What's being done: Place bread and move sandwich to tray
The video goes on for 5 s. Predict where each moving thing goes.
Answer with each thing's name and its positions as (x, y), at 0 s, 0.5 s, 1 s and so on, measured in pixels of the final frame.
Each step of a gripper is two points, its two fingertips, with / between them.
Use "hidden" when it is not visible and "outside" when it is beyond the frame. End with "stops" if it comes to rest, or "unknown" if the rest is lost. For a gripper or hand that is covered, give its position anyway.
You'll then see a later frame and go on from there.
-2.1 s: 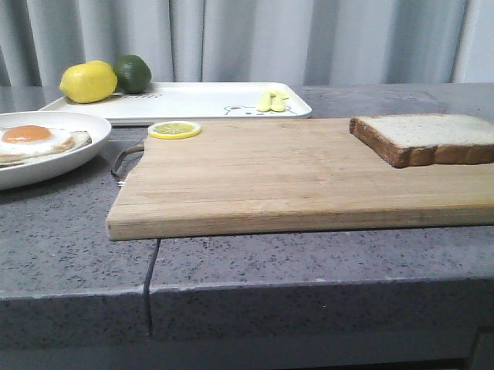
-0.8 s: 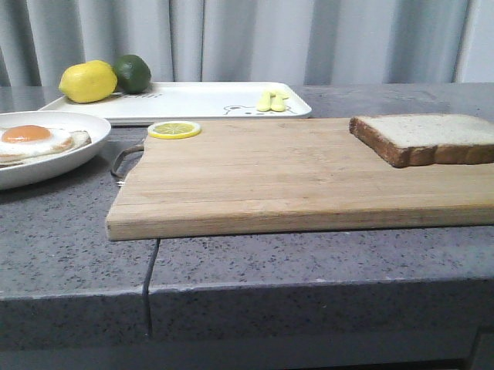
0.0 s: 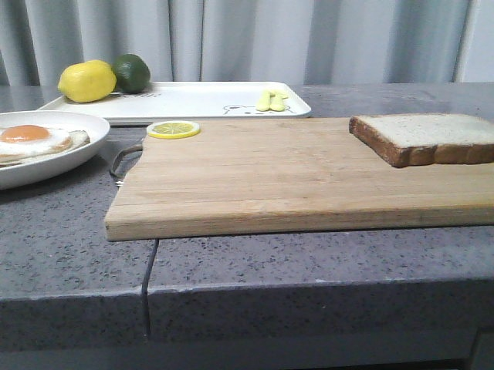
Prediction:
white bread slice: (429, 139) (429, 139) (429, 139) (429, 139) (429, 139) (431, 133) (381, 93) (261, 54) (157, 75) (54, 95) (14, 108)
robot's right gripper: outside outside outside outside (475, 126)/outside (474, 142)/(486, 150) (455, 57)/(464, 67) outside/(261, 6) (83, 25)/(93, 40) (37, 79)/(48, 91) (49, 82)/(76, 106)

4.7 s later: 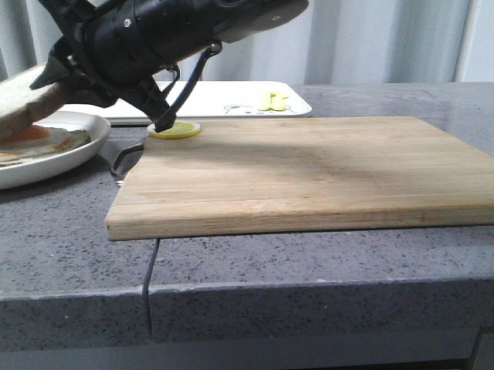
white bread slice: (12, 103) (15, 111) (17, 118) (17, 116) (17, 116) (17, 116) (15, 117) (40, 72) (125, 52) (168, 62) (182, 79)
round white plate: (22, 148) (22, 148) (22, 148) (22, 148) (22, 148) (22, 148) (19, 149) (46, 103) (127, 74) (166, 80) (177, 95)
bread slice with fried egg: (28, 145) (28, 145) (28, 145) (28, 145) (28, 145) (28, 145) (25, 146) (49, 99) (132, 74) (171, 80) (181, 94)
robot's left gripper: outside outside outside outside outside outside outside outside (55, 47)/(56, 46) (121, 76)/(122, 75) (121, 94)/(127, 88)
robot's right gripper: (40, 85)/(53, 97) (57, 81)/(86, 103) (66, 10)/(94, 29) outside outside outside outside outside outside outside outside

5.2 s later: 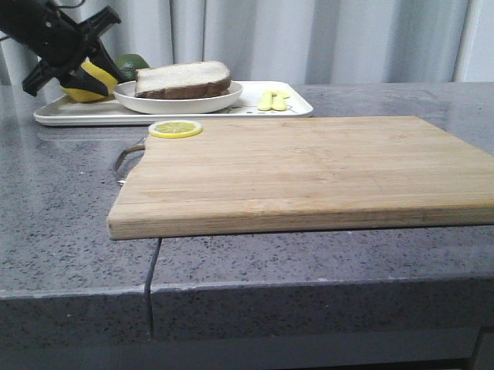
robot's left gripper: (111, 92)/(124, 81) (91, 1)/(91, 1) outside outside outside outside outside outside outside stops

